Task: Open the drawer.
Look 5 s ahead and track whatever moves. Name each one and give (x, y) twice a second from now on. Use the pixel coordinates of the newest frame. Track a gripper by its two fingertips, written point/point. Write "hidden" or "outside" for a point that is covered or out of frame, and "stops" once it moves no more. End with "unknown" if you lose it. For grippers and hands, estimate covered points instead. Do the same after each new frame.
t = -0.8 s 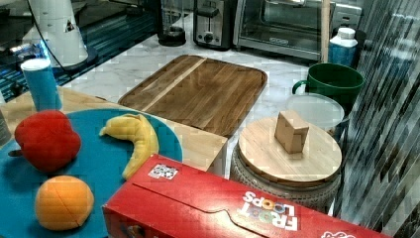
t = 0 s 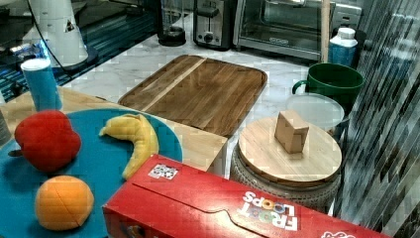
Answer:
black robot gripper: outside outside outside (164, 68)/(183, 56) (159, 81)/(180, 68) (154, 96)/(178, 83) (152, 111)/(176, 99) (149, 118)/(175, 106) (145, 119)/(176, 108) (141, 121)/(176, 109) (153, 110)/(185, 100)

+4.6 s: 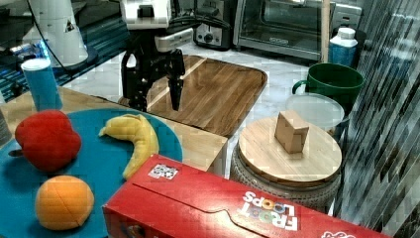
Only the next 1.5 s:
black robot gripper: (140, 121)/(176, 110) (156, 108)/(187, 98) (173, 95)/(198, 86) (189, 82)/(209, 74)

